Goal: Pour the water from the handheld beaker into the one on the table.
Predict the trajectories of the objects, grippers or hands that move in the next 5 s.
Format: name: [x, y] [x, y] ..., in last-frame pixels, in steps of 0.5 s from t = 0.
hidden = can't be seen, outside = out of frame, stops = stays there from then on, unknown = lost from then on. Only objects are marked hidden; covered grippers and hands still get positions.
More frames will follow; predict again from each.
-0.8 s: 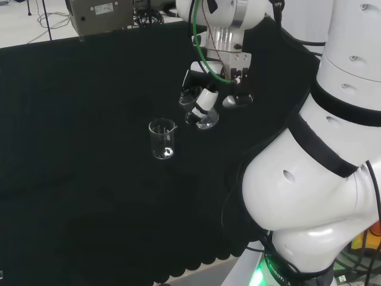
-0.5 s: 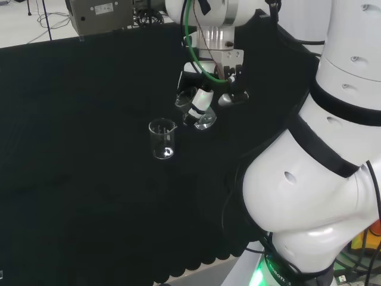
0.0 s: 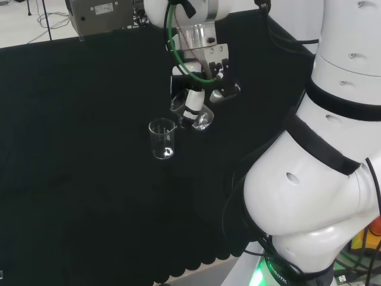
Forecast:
clear glass beaker: [192, 111] [190, 114] [189, 116] [188, 116] [186, 115] [185, 114] [185, 112] [183, 112] stops
robot's hand: [180, 119] [179, 123] [180, 126] [180, 128] [178, 127] stops

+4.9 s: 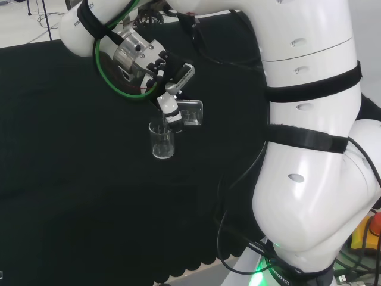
clear glass beaker: [182, 113] [180, 112] [179, 111] [180, 112] [180, 113] [179, 113] [179, 113] [179, 113] [181, 112] [185, 110] [190, 108]

